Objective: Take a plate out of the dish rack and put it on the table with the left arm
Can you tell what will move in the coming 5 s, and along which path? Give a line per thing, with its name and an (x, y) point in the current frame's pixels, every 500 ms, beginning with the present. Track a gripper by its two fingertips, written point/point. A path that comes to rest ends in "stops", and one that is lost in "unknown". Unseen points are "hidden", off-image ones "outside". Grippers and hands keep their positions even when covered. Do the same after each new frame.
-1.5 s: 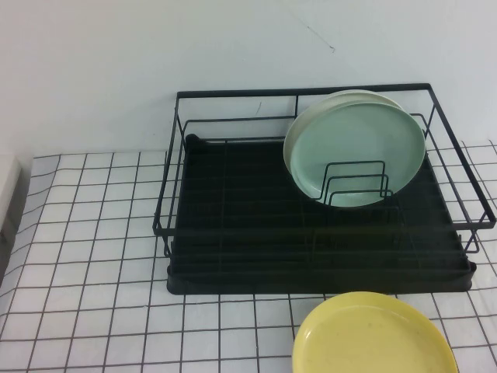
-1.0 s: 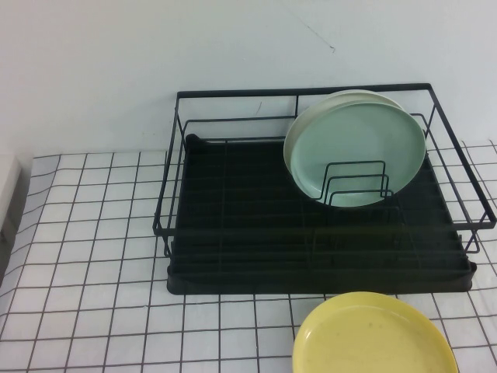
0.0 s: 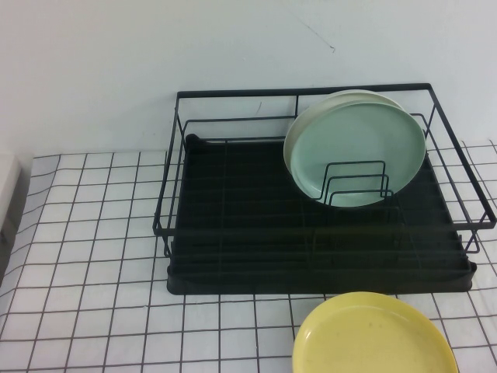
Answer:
robot's left gripper: outside (7, 343)/(7, 343) (19, 318)/(19, 318) (132, 232)/(132, 232) (198, 155)/(198, 155) (300, 137)/(300, 137) (321, 123)/(335, 146) (318, 108)/(334, 132) (314, 101)/(331, 124) (306, 118)/(323, 139) (309, 123)/(324, 145)

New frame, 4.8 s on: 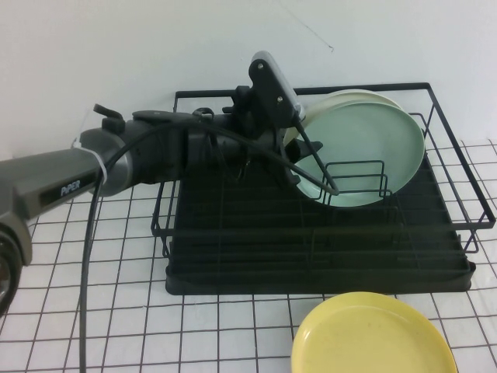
mint green plate: (357, 155) (361, 146) (364, 137) (371, 117) (386, 138) (378, 237) (384, 318) (379, 334) (377, 342) (376, 344) (376, 351)
robot's left gripper: (307, 114)/(323, 136) (312, 118)/(327, 140) (321, 128)/(325, 132) (324, 83)/(328, 88) (329, 54)/(334, 57) (319, 192)/(324, 194) (326, 281)/(331, 282) (336, 308)/(342, 309) (330, 309)/(336, 310) (326, 308)/(341, 311) (337, 286)/(361, 295)

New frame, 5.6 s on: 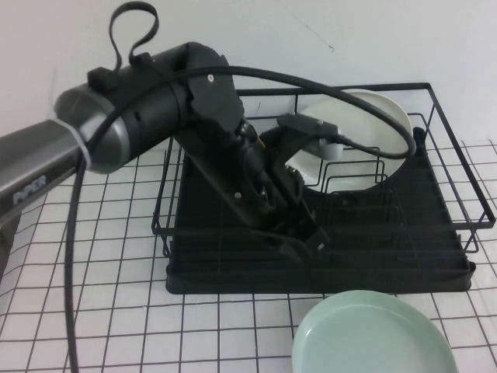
robot's left gripper: (326, 251)/(328, 252) (293, 195)/(293, 195) (192, 235)/(192, 235) (180, 267)/(180, 267) (115, 247)/(116, 247) outside outside stops

